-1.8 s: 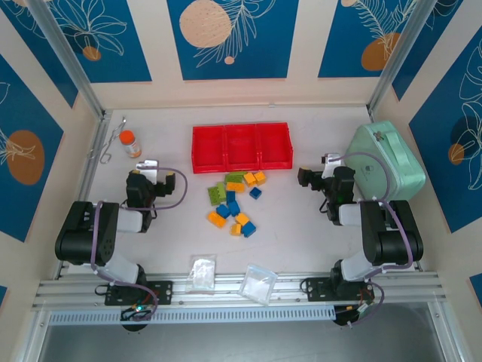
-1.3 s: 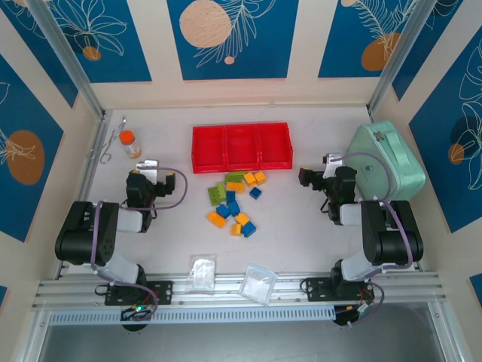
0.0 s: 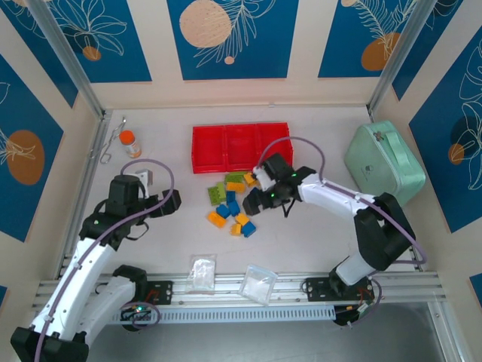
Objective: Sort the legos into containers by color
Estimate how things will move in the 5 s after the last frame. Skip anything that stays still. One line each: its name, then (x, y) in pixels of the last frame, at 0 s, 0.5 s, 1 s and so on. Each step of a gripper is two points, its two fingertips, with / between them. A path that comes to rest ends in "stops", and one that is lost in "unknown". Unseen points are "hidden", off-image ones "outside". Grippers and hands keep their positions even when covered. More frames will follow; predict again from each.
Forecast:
blue lego brick: (249, 229) hidden hidden hidden hidden hidden (270, 151) hidden (279, 155) stops
small yellow lego brick: (242, 219) (242, 219) (242, 219) (242, 219) (242, 219) (242, 219) (242, 219) (242, 219) (243, 220) (247, 219) (252, 203)
robot's left gripper: (151, 201)/(176, 196) (152, 206)/(177, 201) (151, 207)/(176, 203) (149, 207)/(175, 202) (149, 207)/(175, 203) (151, 207)/(178, 204) (154, 208)/(181, 206) (150, 206)/(177, 204) (147, 206)/(173, 203) (159, 212)/(184, 210) (163, 213)/(187, 214)
robot's right gripper: (250, 208)/(270, 200) (247, 234)/(263, 223) (249, 233)/(261, 226) (253, 226)/(261, 220) (266, 162)/(276, 161) (266, 145)/(275, 147) (264, 142)/(282, 145) (246, 194)/(266, 190) (238, 222)/(254, 215) (243, 217)/(255, 213) (251, 212)/(259, 210)

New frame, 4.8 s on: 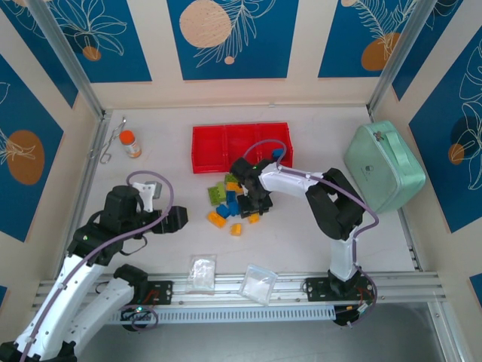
small yellow lego brick: (253, 216) (250, 182) (246, 169) (243, 156) (239, 143) stops
robot's left gripper: (163, 213)/(186, 212) (166, 212)/(189, 214) (176, 213)/(196, 215) (175, 212)/(196, 214) (171, 210)/(193, 212) (169, 209)/(191, 211) (168, 209)/(191, 211) (170, 210)/(193, 212) stops
robot's right gripper: (249, 215)/(258, 213) (244, 178)/(252, 177) (235, 143)/(243, 143) (230, 145)/(249, 146) (255, 164)/(274, 166) (256, 173)/(273, 174) (255, 176)/(272, 177) (261, 178)/(275, 179) (264, 178)/(274, 178) (260, 180)/(269, 179) (257, 176)/(263, 174)

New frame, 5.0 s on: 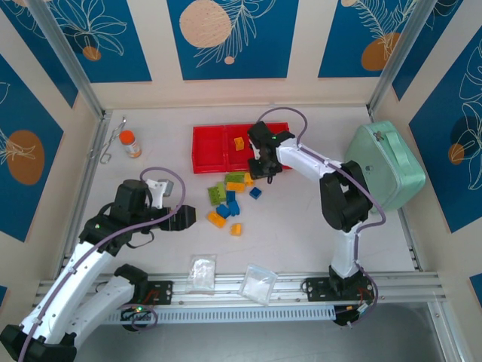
small yellow lego brick: (249, 179) (252, 179) (252, 179) (252, 179) (251, 180) (250, 180) (251, 175) (239, 150) (234, 144) stops
robot's right gripper: (257, 176)/(263, 175) (237, 140)/(243, 138) (233, 153)/(247, 151) (242, 162)/(258, 161) (250, 174)/(262, 173) (247, 175)/(260, 175) (251, 178)/(259, 178) (238, 161)/(245, 160) (236, 141)/(243, 141) (236, 146)/(254, 147) (251, 176)/(270, 177)

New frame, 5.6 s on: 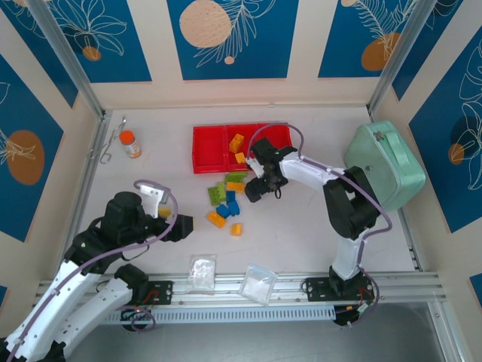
blue lego brick: (233, 208) (233, 208) (233, 208) (233, 208) (233, 208) (233, 208) (233, 208) (233, 208) (233, 208) (233, 208) (246, 210)
robot's right gripper: (255, 197)/(273, 186) (253, 197)/(264, 189) (260, 195)/(263, 192) (272, 134)/(278, 134) (268, 135)/(274, 135) (266, 137)/(282, 137) (251, 163)/(272, 162) (229, 202)/(249, 198) (224, 199)/(241, 194) (229, 203)/(244, 199) (241, 207)/(252, 204)

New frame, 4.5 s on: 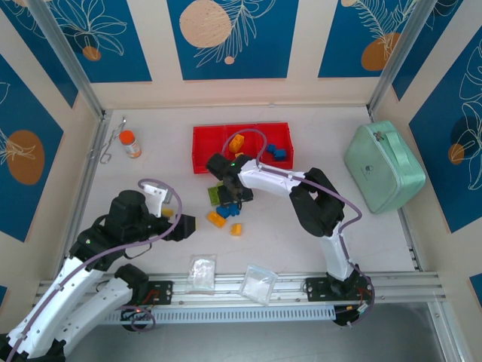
blue lego brick: (233, 208) (246, 210) (247, 200) (259, 157) hidden hidden hidden hidden (265, 140) (265, 140) hidden
blue lego brick: hidden hidden (239, 195) (239, 195) (239, 195) (239, 195) (239, 195) (239, 195) (239, 195) (240, 192) (251, 173)
robot's right gripper: (229, 203)/(244, 199) (242, 207)/(252, 204) (242, 202)/(249, 200) (254, 144)/(261, 143) (264, 131)/(271, 131) (260, 133)/(275, 133) (255, 144)/(279, 147) (232, 181)/(253, 179) (230, 192)/(246, 189) (236, 190)/(243, 188) (247, 170)/(254, 168)

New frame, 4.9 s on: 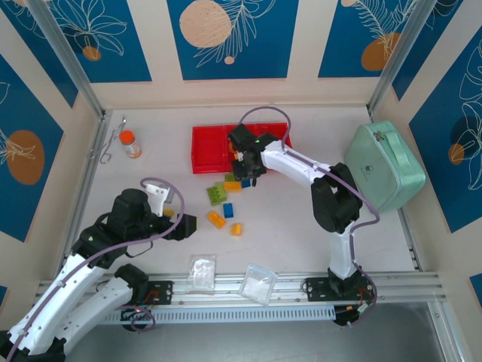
blue lego brick: (246, 181) (274, 143) (273, 145) (267, 153) (270, 155) stops
blue lego brick: (228, 210) (228, 210) (228, 210) (228, 210) (228, 210) (228, 210) (230, 210) (235, 209) (259, 159) (271, 135) (281, 140)
robot's right gripper: (242, 176)/(249, 174) (272, 136)/(279, 136) (271, 141)/(279, 142) (268, 143)/(279, 144) (251, 151)/(271, 150) (223, 200)/(245, 198) (226, 207)/(240, 205) (232, 205)/(240, 204) (251, 153)/(258, 152) (265, 127)/(271, 127) (264, 131)/(285, 131)

